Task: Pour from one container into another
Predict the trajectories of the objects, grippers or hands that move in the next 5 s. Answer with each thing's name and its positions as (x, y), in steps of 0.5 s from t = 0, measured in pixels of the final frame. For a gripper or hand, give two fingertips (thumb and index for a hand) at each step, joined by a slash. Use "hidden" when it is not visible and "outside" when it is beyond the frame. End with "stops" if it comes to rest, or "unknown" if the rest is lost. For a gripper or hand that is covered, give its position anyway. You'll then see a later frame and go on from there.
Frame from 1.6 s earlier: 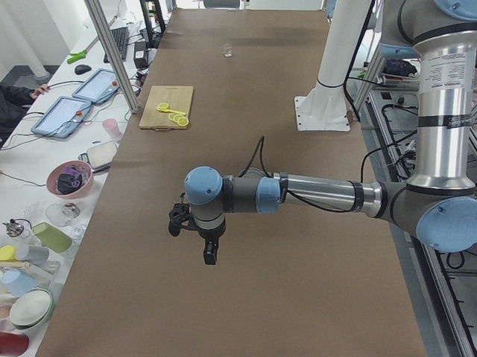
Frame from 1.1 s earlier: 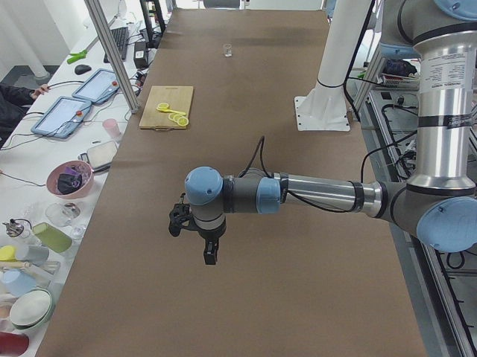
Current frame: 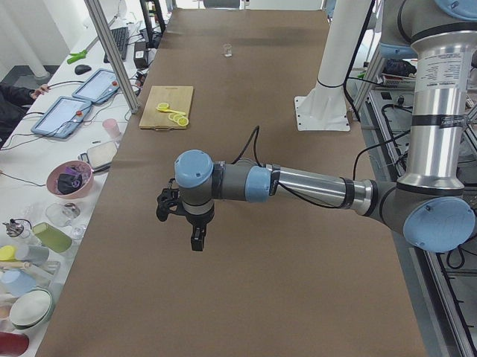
robot's left gripper: (201, 247)/(206, 221) (199, 240)/(203, 214) (187, 229)/(192, 203) (175, 217)/(182, 192) (165, 202)/(172, 178) (165, 182)/(172, 161) (171, 171)/(177, 152) (189, 172)/(192, 154) (201, 175)/(203, 157) (208, 178)/(211, 160) (215, 184)/(218, 166)
robot's right gripper: (248, 4)/outside (248, 4)/outside (248, 4)/outside (248, 4)/outside (246, 4)/outside (244, 5)/outside (242, 5)/outside (241, 6)/(238, 0) (240, 9)/(235, 3) (239, 14)/(233, 8) (238, 18)/(232, 12)

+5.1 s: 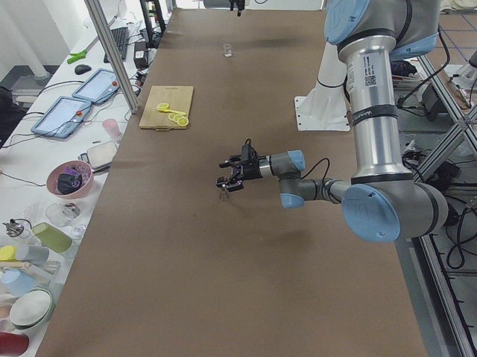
steel jigger: (223, 189) (223, 189) (223, 189) (223, 189) (223, 189) (223, 189) (223, 189) (222, 188) (221, 186) (220, 185) (219, 179)
person's hand: outside outside (7, 109)/(5, 100) (11, 109)/(10, 102) (18, 111)/(19, 105) (25, 112)/(27, 107) stops
robot's left gripper: (216, 185)/(219, 167) (220, 190)/(223, 172) (219, 194)/(221, 177) (219, 199)/(221, 181) (220, 200)/(222, 183) (219, 199)/(221, 184) (218, 194)/(219, 186) (218, 193)/(218, 187) (218, 192)/(218, 188) (217, 190)/(218, 186) (215, 185)/(216, 181)
robot's right gripper: (239, 19)/(232, 13) (240, 25)/(231, 20) (236, 30)/(227, 25) (234, 36)/(226, 31) (232, 42)/(224, 38) (232, 46)/(224, 41) (232, 50)/(224, 45) (231, 50)/(223, 45) stops

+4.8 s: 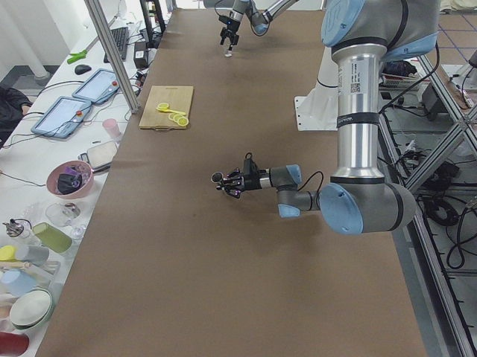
steel jigger: (219, 184) (219, 174) (219, 164) (218, 154) (217, 143) (212, 125) (209, 110) (210, 100) (213, 90) hidden hidden
robot's left gripper: (216, 188)/(217, 184) (214, 181)/(215, 177) (214, 171)/(215, 166) (218, 155)/(218, 151) (213, 142)/(214, 139) (208, 127)/(211, 125) (205, 114)/(208, 112) (205, 102)/(209, 101) (210, 92)/(213, 91) (214, 85)/(218, 85) (214, 81)/(217, 82)
robot's right gripper: (229, 52)/(222, 47) (231, 55)/(223, 50) (231, 57)/(224, 52) (230, 58)/(224, 54) (228, 56)/(223, 53) (229, 52)/(224, 50) (227, 49)/(221, 47) (225, 50)/(218, 48) (223, 56)/(216, 54) (220, 55)/(213, 53) (223, 51)/(215, 49)

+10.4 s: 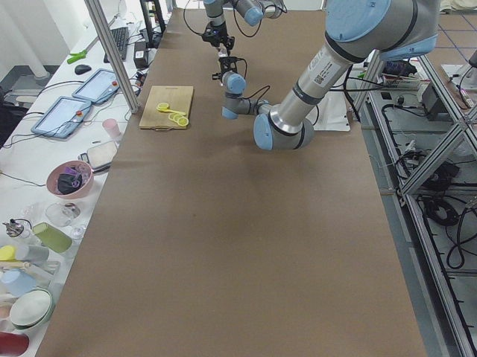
small clear glass cup: (223, 51) (223, 51) (224, 51) (225, 51) (225, 50) (226, 48) (224, 47) (223, 45) (224, 41) (226, 37) (227, 33)
robot's left gripper: (220, 74)/(223, 74) (220, 74)/(224, 74) (220, 74)/(224, 74) (221, 74)/(224, 74) (221, 73)/(224, 73) (221, 73)/(224, 73) (221, 72)/(225, 72) (221, 72)/(225, 72) (222, 78)/(226, 78) (222, 89)/(225, 89) (221, 102)/(225, 102)
robot's right gripper: (229, 57)/(221, 55) (231, 57)/(223, 56) (231, 56)/(223, 55) (231, 56)/(223, 55) (231, 55)/(223, 54) (233, 53)/(225, 52) (231, 53)/(223, 52) (228, 51)/(220, 50) (228, 47)/(220, 45) (229, 43)/(221, 41) (232, 41)/(225, 39)

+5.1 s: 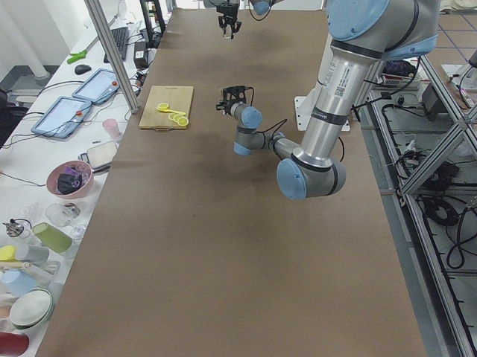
steel jigger: (224, 100) (219, 113) (212, 128) (205, 143) (201, 159) (199, 172) (199, 181) (201, 185) (203, 188) stops
small clear glass cup: (227, 33) (230, 35) (233, 35) (237, 34) (237, 34) (233, 36) (229, 40) (228, 46) (226, 52) (226, 54) (227, 56)
robot's left gripper: (221, 104)/(224, 103) (215, 114)/(219, 113) (206, 131)/(209, 129) (197, 146)/(200, 143) (197, 164)/(198, 161) (196, 179)/(197, 175) (195, 188)/(196, 184) (198, 191)/(198, 187) (200, 193)/(200, 189) stops
robot's right gripper: (232, 41)/(225, 39) (233, 42)/(227, 39) (236, 43)/(230, 41) (240, 42)/(236, 40) (238, 41)/(234, 38) (234, 43)/(230, 40) (230, 48)/(225, 45) (229, 52)/(224, 49) (227, 56)/(222, 53) (227, 61)/(222, 58) (227, 62)/(222, 59)

